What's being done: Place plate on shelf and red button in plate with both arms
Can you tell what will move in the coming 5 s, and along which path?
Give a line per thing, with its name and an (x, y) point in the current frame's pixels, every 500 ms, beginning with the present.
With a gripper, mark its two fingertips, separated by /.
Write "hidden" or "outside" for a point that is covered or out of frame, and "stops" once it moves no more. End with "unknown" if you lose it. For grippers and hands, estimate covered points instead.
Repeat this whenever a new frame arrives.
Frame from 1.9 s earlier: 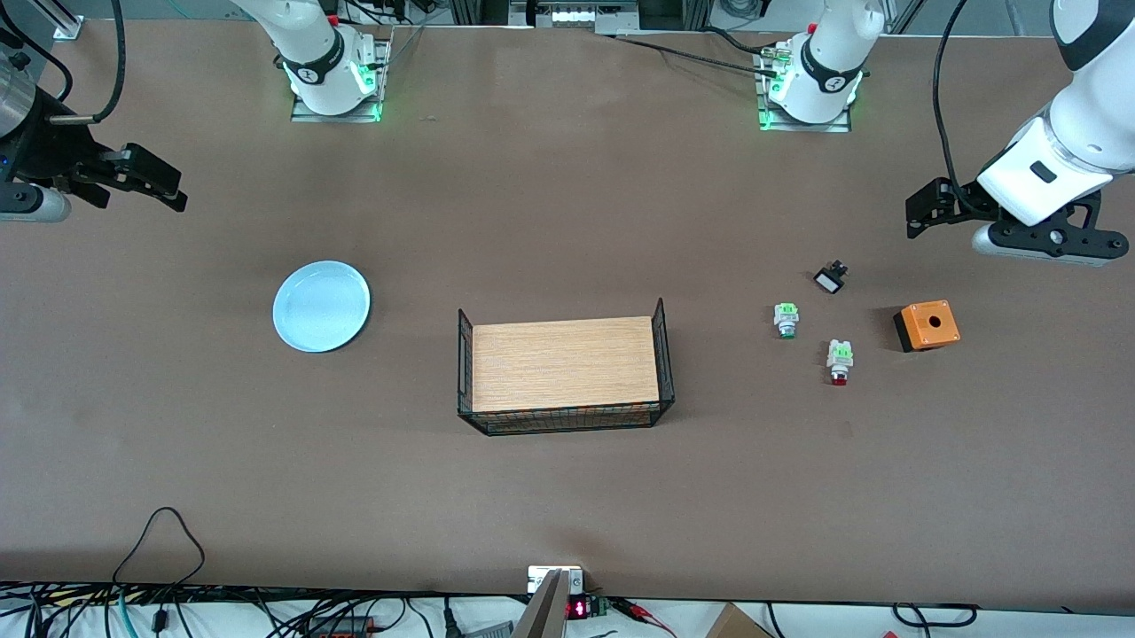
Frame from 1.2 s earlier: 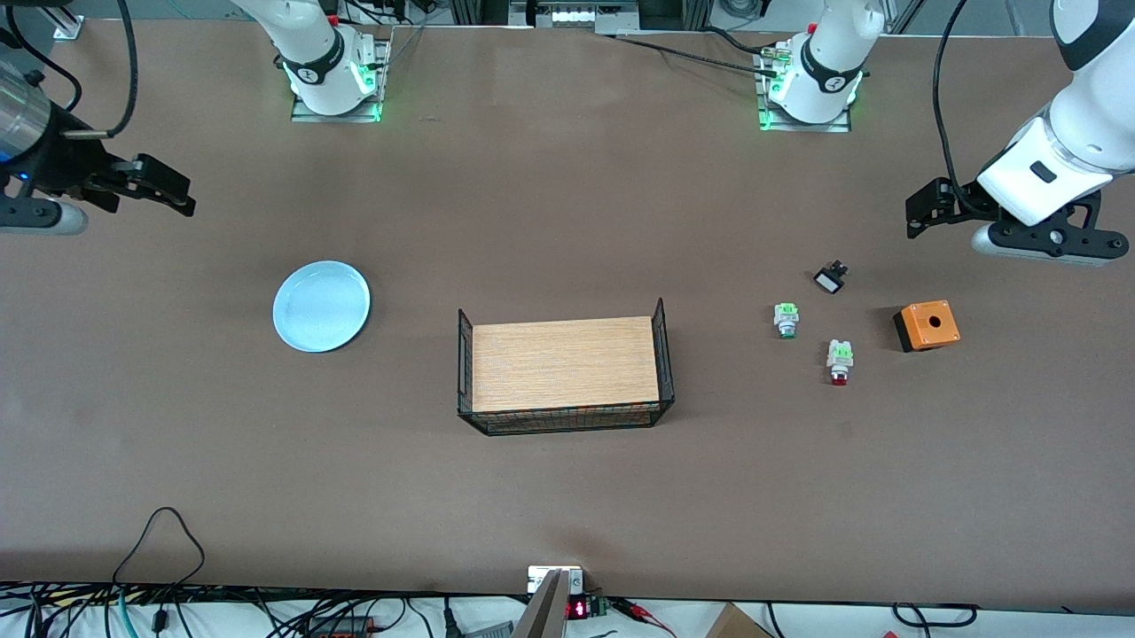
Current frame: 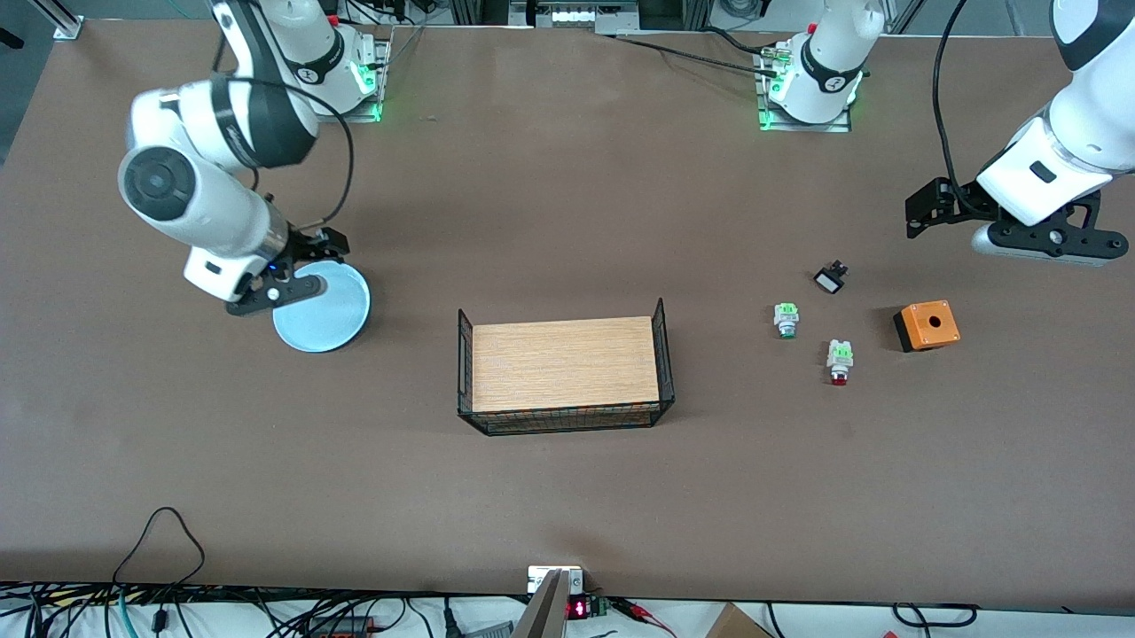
light blue plate: (321, 307) (321, 307) (321, 307) (321, 308) (324, 330) (382, 326) (443, 321) (503, 316) (556, 316) (573, 335) (573, 336)
robot's left gripper: (911, 232)/(982, 240) (911, 232)/(982, 240) (911, 232)/(982, 240) (910, 232)/(980, 240) (910, 232)/(980, 240) (910, 232)/(980, 240) (910, 232)/(981, 240) (911, 232)/(981, 240) (911, 232)/(981, 240) (911, 232)/(981, 240) (883, 248)/(948, 257)
robot's right gripper: (281, 273)/(335, 258) (330, 294)/(375, 278) (347, 299)/(380, 287) (363, 294)/(365, 294) (360, 304)/(361, 303) (339, 304)/(341, 303) (395, 288)/(396, 286) (508, 259)/(508, 257) (554, 264)/(554, 263) (568, 286)/(568, 285) (569, 299)/(569, 279)

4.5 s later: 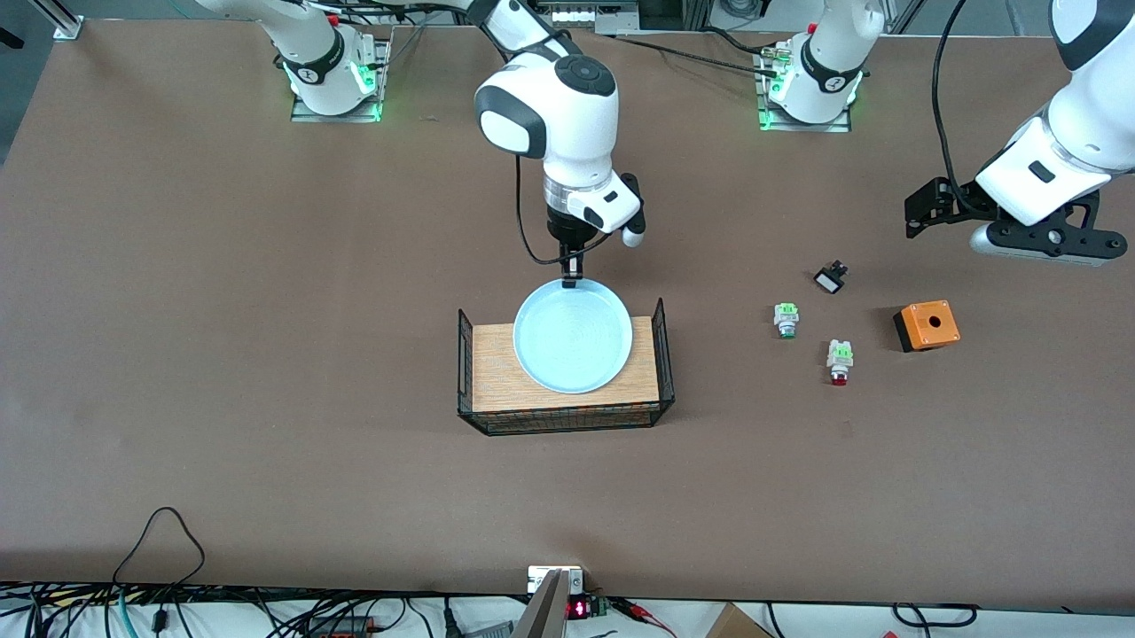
robot's left gripper: (910, 232)/(981, 240) (883, 249)/(947, 258) (839, 321)/(895, 329) (816, 355)/(864, 363) (822, 353)/(857, 360) (832, 354)/(852, 358) (843, 353)/(867, 359) (735, 313)/(761, 322) (600, 298)/(627, 302) (571, 315)/(596, 317) (575, 333)/(599, 335)
robot's right gripper: (568, 286)/(568, 285) (568, 300)/(568, 279) (462, 301)/(487, 254) (323, 314)/(373, 266) (196, 275)/(267, 249) (131, 252)/(205, 246) (120, 235)/(192, 236) (103, 216)/(177, 219) (93, 205)/(167, 209) (95, 214)/(168, 218) (96, 217)/(168, 221)

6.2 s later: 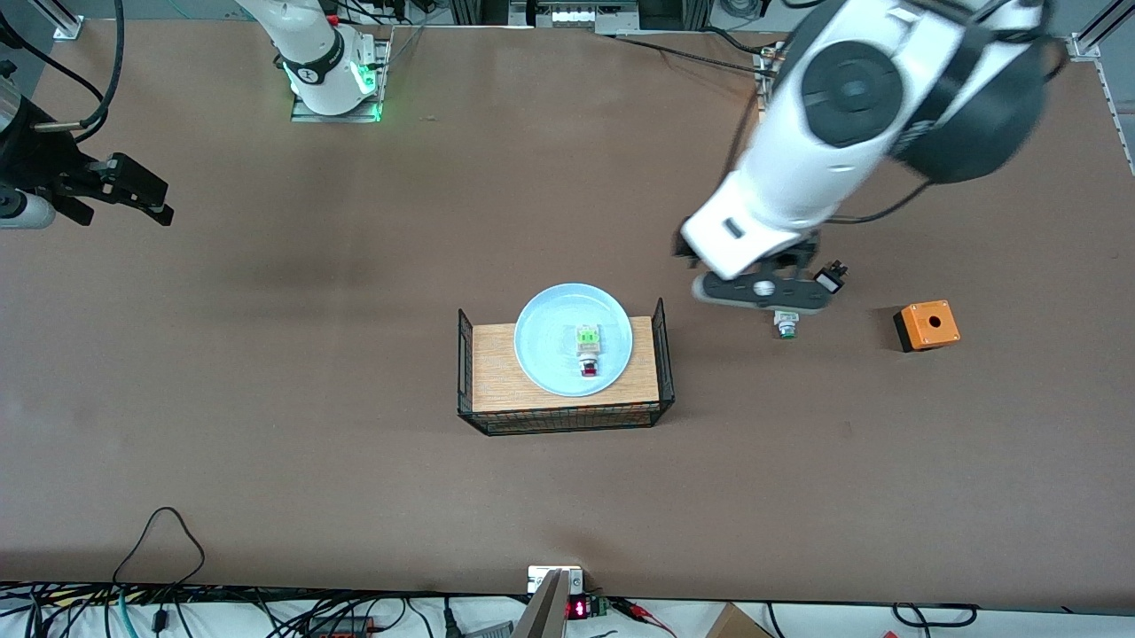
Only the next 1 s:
robot's left gripper: (696, 260)/(765, 268) (833, 235)/(902, 242) (926, 232)/(995, 236)

